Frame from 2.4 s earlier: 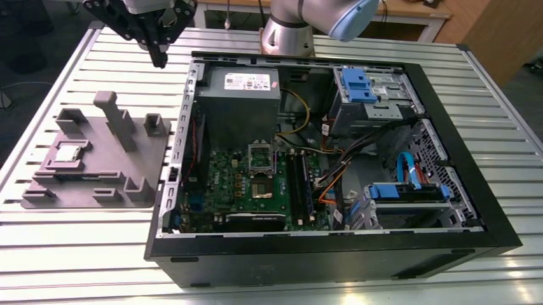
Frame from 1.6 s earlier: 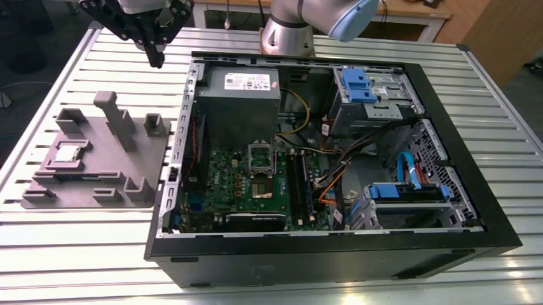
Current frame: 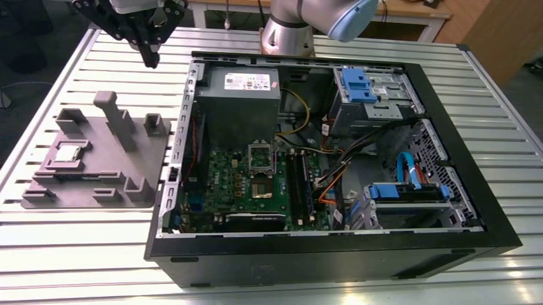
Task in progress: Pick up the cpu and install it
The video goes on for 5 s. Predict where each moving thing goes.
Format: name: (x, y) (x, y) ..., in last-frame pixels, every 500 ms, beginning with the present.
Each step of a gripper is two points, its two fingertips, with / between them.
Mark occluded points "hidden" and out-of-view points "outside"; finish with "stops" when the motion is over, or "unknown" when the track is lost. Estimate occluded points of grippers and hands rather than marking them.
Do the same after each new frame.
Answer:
gripper: (155, 69)/(154, 69) (154, 69)/(153, 69) (153, 69)/(152, 69) (152, 69)/(151, 69) (151, 69)/(151, 69) (150, 69)/(150, 69) (141, 71)/(141, 71) (140, 73)/(140, 73) stops

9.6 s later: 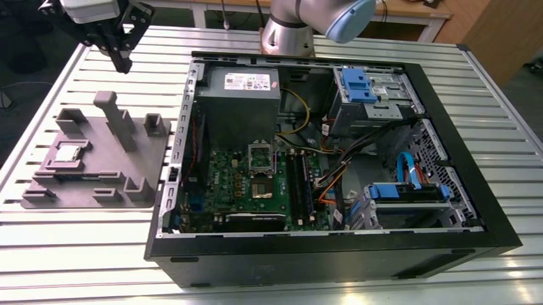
gripper: (127, 75)/(127, 75) (126, 76)/(126, 76) (126, 76)/(126, 76) (125, 76)/(125, 76) (121, 76)/(121, 76) (109, 76)/(109, 76) (93, 76)/(93, 76) (77, 77)/(77, 77) (66, 80)/(65, 80) (55, 84)/(55, 84) (39, 85)/(38, 84)

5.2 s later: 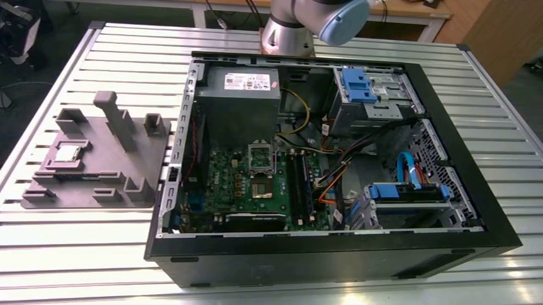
gripper: (32, 85)/(32, 85) (15, 85)/(15, 85) (10, 85)/(10, 85) (10, 85)/(9, 85) (9, 85)/(9, 85) (12, 86)/(6, 85) (20, 85)/outside (25, 85)/outside (28, 86)/outside (30, 92)/outside (32, 98)/outside

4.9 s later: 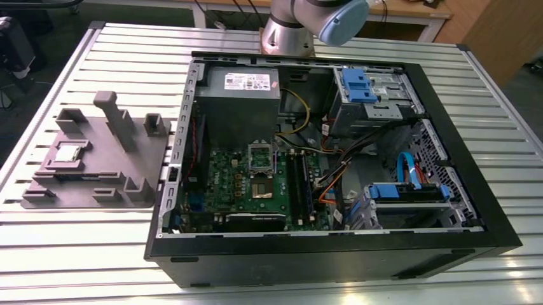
gripper: (32, 97)/outside (34, 99)/outside (35, 100)/outside (35, 101)/outside (36, 101)/outside (39, 105)/outside (39, 105)/outside (39, 105)/(0, 105) (43, 109)/(4, 109) (49, 114)/(11, 114) (52, 116)/(15, 116)

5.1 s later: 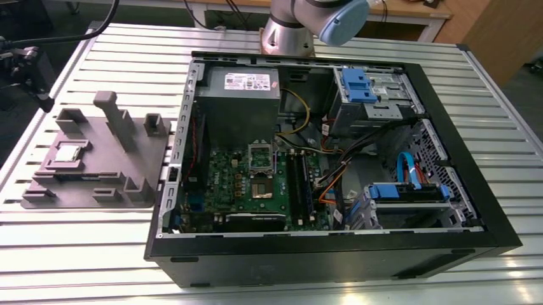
gripper: (52, 116)/(15, 116) (52, 116)/(15, 116) (53, 116)/(15, 117) (53, 117)/(16, 117) (54, 117)/(16, 118) (54, 118)/(17, 118) (55, 119)/(18, 119) (55, 119)/(18, 119) (55, 120)/(18, 120) (57, 121)/(20, 122) (60, 126)/(24, 126)

